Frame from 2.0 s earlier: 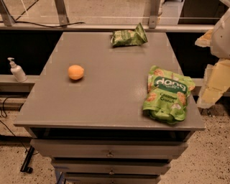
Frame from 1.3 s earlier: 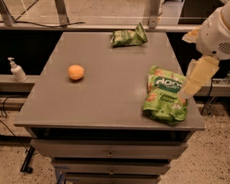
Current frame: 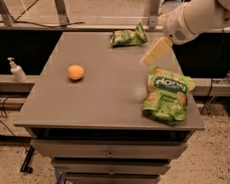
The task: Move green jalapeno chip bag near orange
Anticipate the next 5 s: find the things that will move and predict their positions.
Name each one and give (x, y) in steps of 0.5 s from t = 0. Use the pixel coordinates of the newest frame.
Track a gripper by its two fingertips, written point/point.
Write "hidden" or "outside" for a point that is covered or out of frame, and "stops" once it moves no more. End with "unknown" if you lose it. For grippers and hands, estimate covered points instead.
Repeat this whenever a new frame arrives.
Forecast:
green jalapeno chip bag: (129, 37) (129, 37) (129, 37) (129, 37) (129, 37) (129, 37) (125, 37) (125, 37) (119, 39) (113, 48) (111, 56)
robot gripper: (142, 63)/(158, 18) (135, 60)/(154, 20) (122, 53)/(143, 19) (121, 49)/(140, 22) (124, 46)/(141, 25) (128, 43)/(141, 29) (134, 40)/(135, 37) (134, 37)/(135, 35) (129, 37)/(130, 35) (125, 45)/(126, 42) (124, 54)/(125, 51)

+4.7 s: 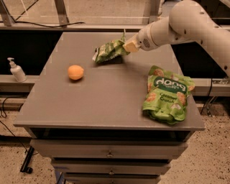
green jalapeno chip bag: (111, 50) (111, 58) (112, 64) (108, 67) (103, 70) (100, 72) (97, 72) (97, 71) (98, 69) stops
orange: (76, 72) (76, 72) (76, 72) (76, 72) (76, 72) (75, 73) (72, 74) stops
robot gripper: (123, 47)/(124, 44) (124, 57)/(125, 54) (126, 66)/(128, 62) (122, 67)/(123, 63) (119, 68)/(119, 63) (115, 69)/(116, 64) (113, 69)/(113, 64) (113, 73)/(113, 61) (115, 84)/(115, 52) (124, 73)/(131, 38) (134, 61)/(148, 24)

